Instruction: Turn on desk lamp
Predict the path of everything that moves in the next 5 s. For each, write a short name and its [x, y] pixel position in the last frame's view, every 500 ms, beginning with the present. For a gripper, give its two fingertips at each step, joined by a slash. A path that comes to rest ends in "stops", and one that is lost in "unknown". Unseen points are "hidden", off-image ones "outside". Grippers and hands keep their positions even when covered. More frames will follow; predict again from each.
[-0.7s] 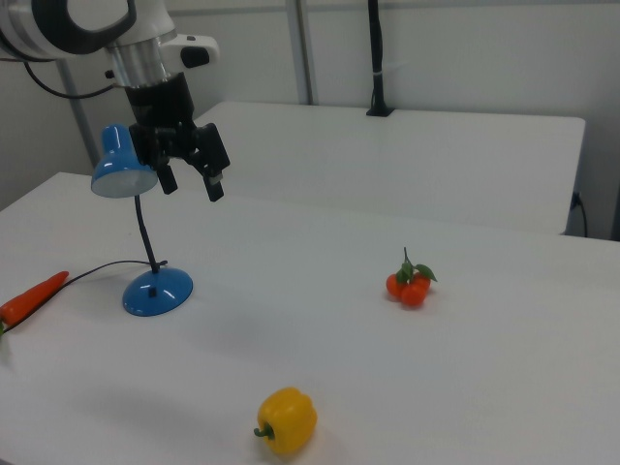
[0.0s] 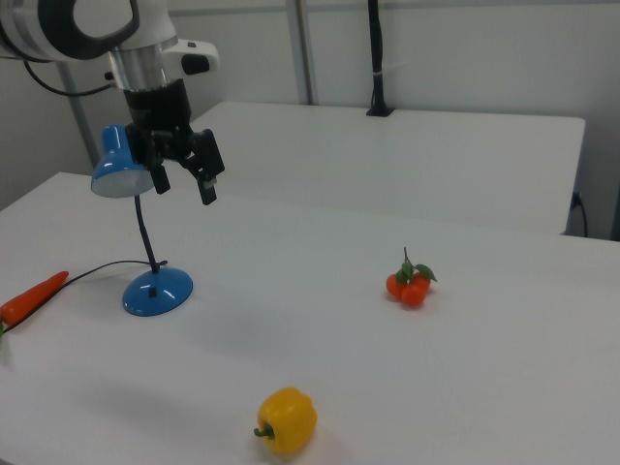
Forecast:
gripper: [209, 201]/[168, 192] [210, 204]/[168, 196] [193, 213]/[187, 212] [173, 234]/[173, 234] [156, 268]/[155, 268] [156, 284]/[156, 284] [160, 279]/[159, 279] [157, 286]/[157, 286] stops

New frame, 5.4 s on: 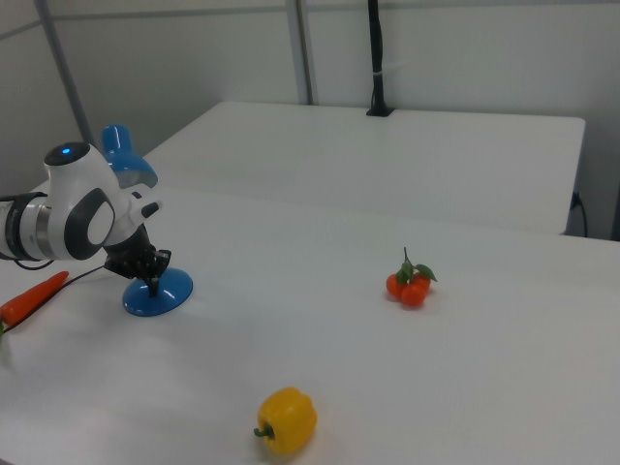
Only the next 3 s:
gripper: [156, 285]/[156, 285] [156, 286]/[156, 286] [156, 286]/[156, 286] [153, 290]/[153, 290] [155, 284]/[155, 284] [177, 228]/[175, 228] [200, 213]/[178, 207]

